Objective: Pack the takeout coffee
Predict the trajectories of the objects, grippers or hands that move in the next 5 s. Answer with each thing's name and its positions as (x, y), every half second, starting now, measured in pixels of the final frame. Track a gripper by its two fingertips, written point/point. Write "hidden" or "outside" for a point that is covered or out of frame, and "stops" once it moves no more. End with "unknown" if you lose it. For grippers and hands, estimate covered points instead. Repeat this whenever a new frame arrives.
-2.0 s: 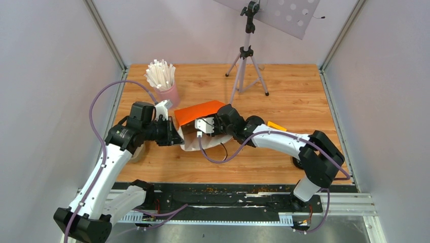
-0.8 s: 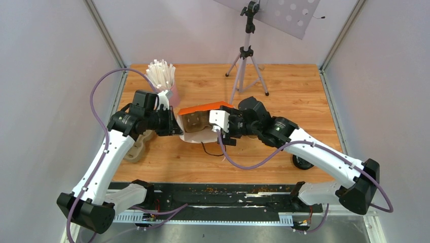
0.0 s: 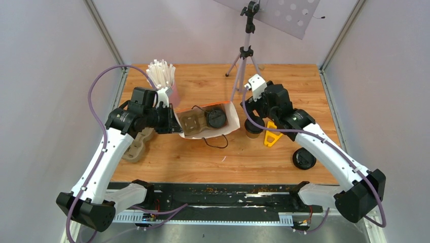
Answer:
robot's right gripper: (248, 110)/(265, 98) (251, 118)/(270, 110) (248, 125)/(265, 117) (247, 127)/(263, 119) (247, 127)/(263, 119) (246, 127)/(263, 119) (246, 126)/(262, 117) (247, 126)/(262, 118) (248, 126)/(261, 118) (252, 127)/(265, 119) (250, 112)/(264, 99)

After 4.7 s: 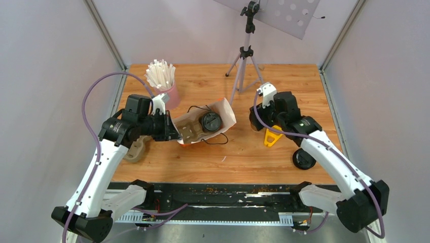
orange paper bag: (204, 123) (204, 124) (205, 125) (205, 126) (201, 127) (198, 129) (196, 129) (196, 128) (196, 126) (195, 129) (194, 133)
coffee cup with black lid: (259, 121) (244, 124) (229, 126) (214, 129) (205, 132) (198, 133) (196, 133) (196, 132) (190, 128) (186, 128) (183, 130)
robot's left gripper: (181, 137)/(181, 137) (181, 137)/(181, 137) (181, 137)/(181, 137) (183, 137)/(183, 137) (178, 138)/(179, 138) (168, 138)/(174, 137) (161, 132)/(168, 131) (166, 131)/(168, 131) (169, 131)/(169, 131) (169, 134)/(169, 134) (165, 139)/(165, 139)
robot's right gripper: (253, 120)/(268, 112) (240, 115)/(254, 99) (222, 128)/(230, 109) (215, 138)/(216, 119) (206, 145)/(203, 126) (198, 144)/(195, 125) (198, 144)/(194, 125) (198, 143)/(195, 124) (193, 135)/(191, 117) (188, 136)/(184, 118) (187, 141)/(181, 126)

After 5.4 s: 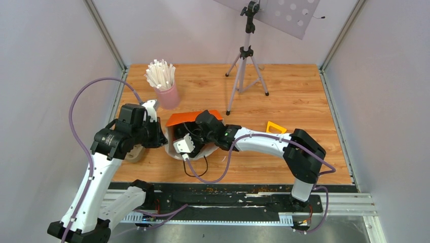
robot's right gripper: (188, 141)/(181, 126) (187, 141)/(181, 127) (183, 142)/(177, 127) (184, 140)/(178, 126) (184, 140)/(178, 125) (184, 141)/(178, 123) (182, 141)/(176, 123) (182, 137)/(179, 129) (175, 130)/(175, 127) stops

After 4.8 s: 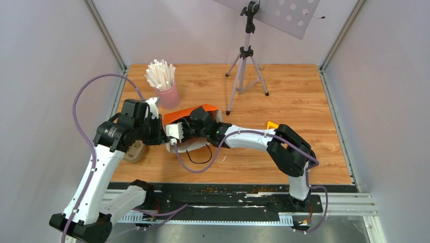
orange paper bag: (192, 128) (192, 128) (194, 127) (194, 124) (190, 123) (185, 121) (183, 120) stops
coffee cup with black lid: hidden hidden hidden (202, 121) (198, 118) (194, 117) (192, 117) stops
robot's left gripper: (168, 140)/(168, 140) (169, 139)/(169, 139) (170, 137)/(170, 137) (174, 136)/(174, 136) (175, 132)/(175, 132) (174, 132)/(174, 132) (170, 132)/(172, 130) (160, 122)/(167, 118) (136, 86)/(152, 79) (133, 71)/(142, 66) (140, 77)/(145, 73)
robot's right gripper: (175, 128)/(175, 126) (178, 129)/(178, 126) (182, 126)/(182, 122) (192, 118)/(193, 115) (197, 105)/(198, 102) (204, 93)/(207, 86) (214, 89)/(220, 81) (226, 97)/(241, 84) (236, 107)/(256, 91) (242, 109)/(262, 93) (241, 104)/(261, 89)

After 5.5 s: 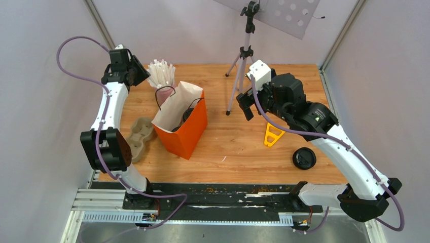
white wrapped straw: (157, 87) (157, 87) (154, 84) (159, 80) (168, 78) (177, 115) (179, 126) stops
robot's left gripper: (144, 78)/(148, 74) (147, 77)/(147, 77) (141, 71)/(141, 71) (137, 41)/(137, 41) (158, 40)/(158, 40) (167, 61)/(167, 61) (139, 67)/(150, 58) (142, 89)/(149, 84) (147, 85)/(150, 82) (150, 87)/(152, 85) (153, 86)/(153, 86)
robot's right gripper: (241, 105)/(261, 88) (242, 104)/(263, 88) (244, 103)/(265, 86) (246, 99)/(267, 82) (251, 101)/(273, 84) (250, 103)/(272, 86) stops

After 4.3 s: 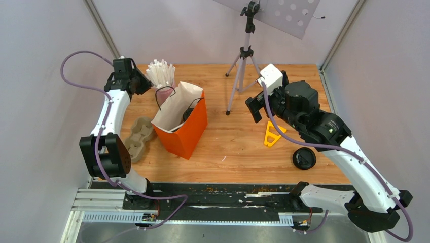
white wrapped straw: (159, 85) (159, 85) (160, 86) (159, 85) (158, 84) (159, 85) (160, 85) (157, 76) (157, 51) (165, 70) (172, 88)
robot's left gripper: (149, 86)/(151, 84) (151, 86)/(153, 85) (152, 85)/(152, 85) (148, 80)/(148, 80) (144, 75)/(144, 75) (147, 76)/(147, 76) (149, 77)/(149, 77) (142, 66)/(142, 66) (141, 49)/(141, 49) (147, 64)/(147, 64) (151, 89)/(151, 89)

